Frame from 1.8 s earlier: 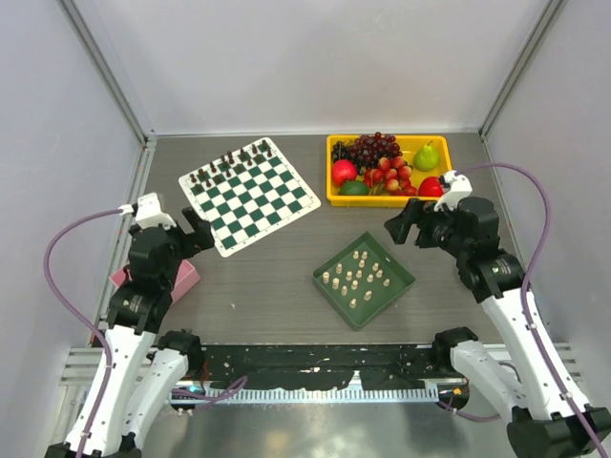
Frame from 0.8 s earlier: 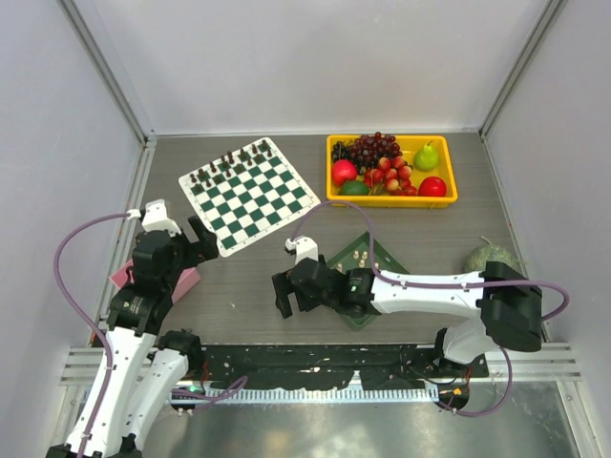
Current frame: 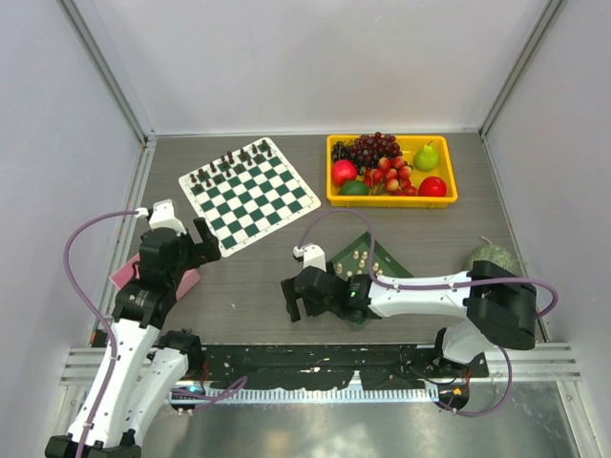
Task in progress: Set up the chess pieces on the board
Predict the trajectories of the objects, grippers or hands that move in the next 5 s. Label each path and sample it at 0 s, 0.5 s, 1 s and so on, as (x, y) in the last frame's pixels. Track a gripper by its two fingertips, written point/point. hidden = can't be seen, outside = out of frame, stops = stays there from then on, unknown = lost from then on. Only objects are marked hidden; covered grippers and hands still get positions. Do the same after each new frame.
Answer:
green tray of white chess pieces: (364, 281) (371, 275) (385, 266) (393, 260) stops
white pawn: (362, 263) (368, 259) (382, 249) (390, 244) (390, 244) hidden hidden hidden hidden hidden (390, 244)
white pawn: (365, 255) (371, 250) (385, 242) (393, 237) stops
robot's left gripper: (182, 247)/(215, 238) (187, 247)/(220, 239) (193, 245)/(226, 238) (204, 242)/(236, 237) (220, 233)/(247, 231) (222, 245)/(243, 241) (221, 248)/(237, 244) (225, 242)/(235, 240) (224, 247)/(234, 245) stops
robot's right gripper: (289, 308)/(317, 295) (301, 306)/(330, 292) (316, 289)/(345, 278) (324, 286)/(353, 275) (321, 283)/(350, 272) (322, 271)/(348, 263) (327, 271)/(352, 263) (327, 272)/(352, 264) (327, 272)/(352, 264) (325, 273)/(349, 265) (319, 274)/(343, 266)

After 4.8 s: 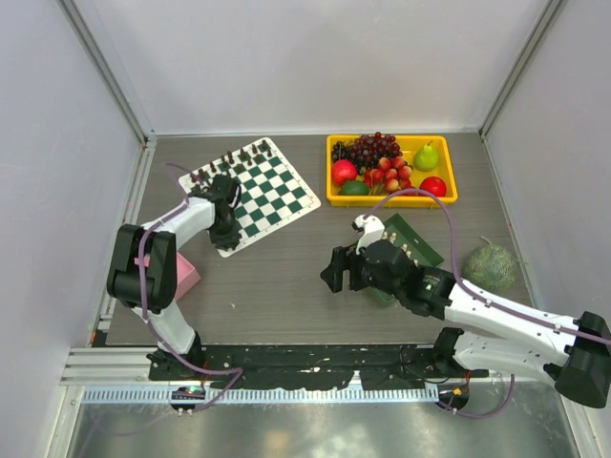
green and white chessboard: (249, 196) (249, 196) (249, 196) (249, 196) (249, 196) (249, 196) (248, 199) (250, 208) (252, 225) (256, 235) (257, 237)
robot's left gripper: (227, 247)/(233, 246) (206, 228)/(221, 223) (178, 242)/(202, 236) (176, 245)/(201, 239) (172, 245)/(197, 239) stops
robot's right gripper: (322, 274)/(347, 266) (293, 260)/(313, 252) (245, 248)/(262, 241) (228, 247)/(243, 239) (229, 248)/(239, 242) (230, 251)/(238, 246) (231, 251)/(237, 248) (233, 260)/(239, 257) (243, 280)/(249, 278) (245, 295)/(253, 291) (251, 281)/(263, 274)

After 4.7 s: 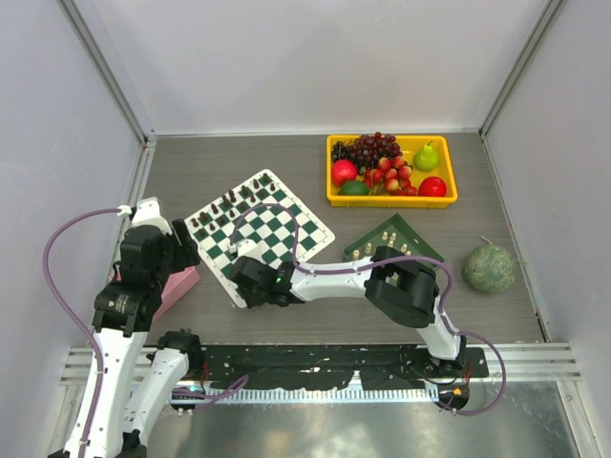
green and white chessboard: (257, 237) (257, 237) (257, 237) (257, 238) (261, 245) (264, 250) stops
robot's left gripper: (170, 249)/(195, 243) (170, 249)/(196, 243) (172, 249)/(198, 243) (173, 250)/(199, 244) (175, 251)/(201, 245) (172, 255)/(208, 248) (163, 270)/(200, 260) stops
robot's right gripper: (247, 297)/(258, 291) (266, 265)/(279, 259) (290, 257)/(303, 252) (292, 260)/(305, 255) (293, 274)/(305, 269) (295, 280)/(307, 275) (288, 271)/(312, 258) (379, 233)/(409, 235) (392, 234)/(406, 236) (389, 238)/(401, 239) (387, 241)/(397, 242)

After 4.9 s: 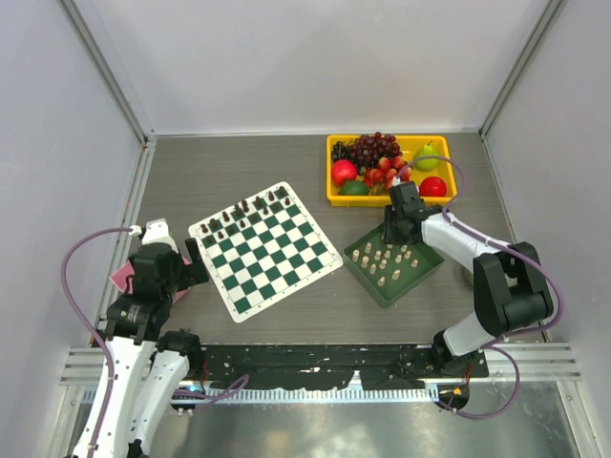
white pawn: (390, 244) (390, 244) (390, 244) (390, 244) hidden hidden hidden hidden hidden (318, 245) (318, 245)
robot's right gripper: (387, 241)/(397, 242) (388, 242)/(395, 242) (389, 242)/(394, 242) (390, 240)/(394, 240) (373, 224)/(377, 224) (326, 237)/(329, 236) (318, 242)/(321, 241) (316, 245)/(320, 244) (316, 245)/(321, 243) (309, 243)/(325, 236) (334, 213)/(367, 206)

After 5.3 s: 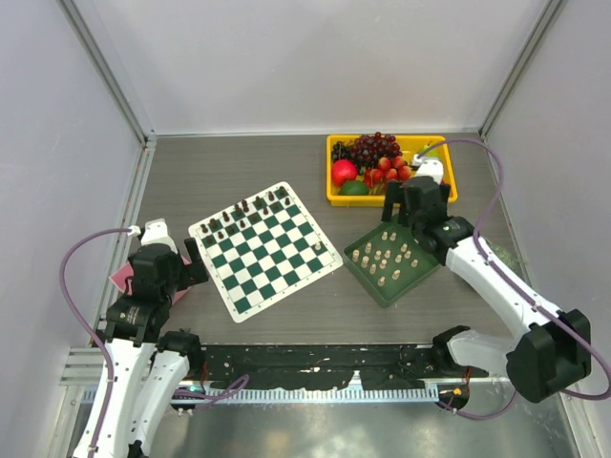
robot's right gripper: (388, 207)/(423, 210) (392, 237)/(408, 239) (390, 235)/(404, 236) (392, 233)/(402, 234) stops

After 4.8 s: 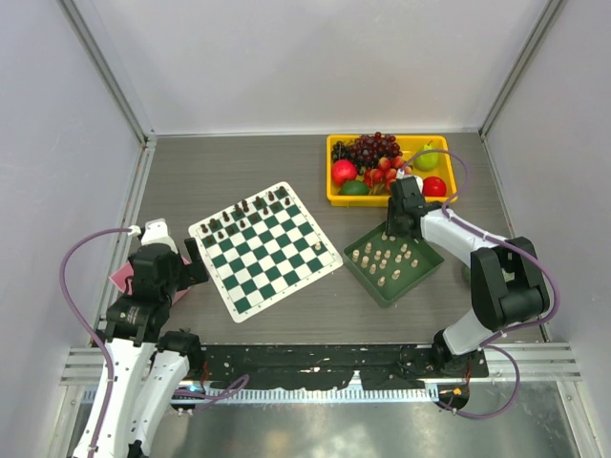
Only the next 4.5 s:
robot's right gripper: (392, 232)/(402, 233) (391, 232)/(399, 233) (392, 234)/(398, 235) (391, 233)/(397, 234) (392, 233)/(396, 233) (379, 219)/(383, 219) (315, 248)/(319, 248) (304, 249)/(307, 248) stops

